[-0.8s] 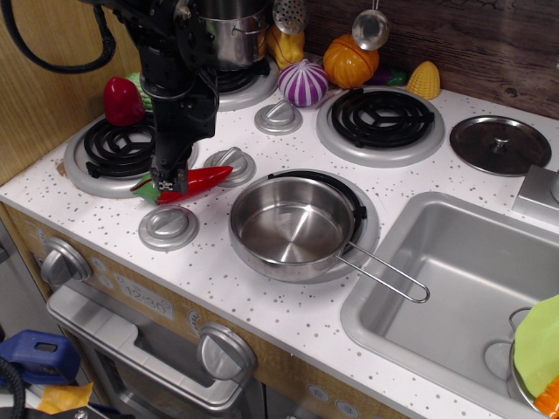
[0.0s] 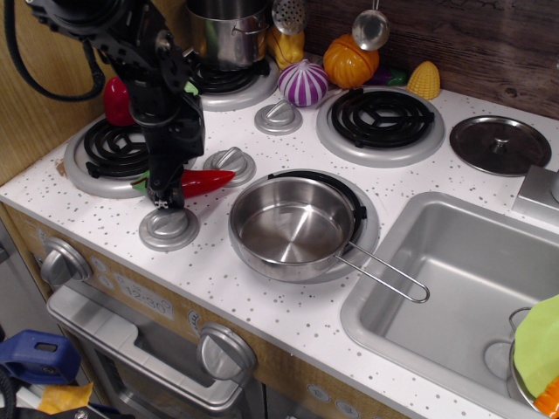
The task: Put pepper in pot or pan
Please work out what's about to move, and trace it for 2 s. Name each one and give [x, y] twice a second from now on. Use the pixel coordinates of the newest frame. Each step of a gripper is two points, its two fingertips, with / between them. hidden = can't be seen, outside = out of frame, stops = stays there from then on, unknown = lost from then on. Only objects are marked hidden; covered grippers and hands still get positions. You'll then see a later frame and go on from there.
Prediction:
red chili pepper with green stem: [184, 183] [200, 166] [204, 154] [235, 162] [266, 169]
black robot gripper: [164, 208]/[178, 182] [172, 195]/[185, 171] [171, 181]/[184, 159] [204, 195]/[216, 169] [238, 209]/[248, 180]

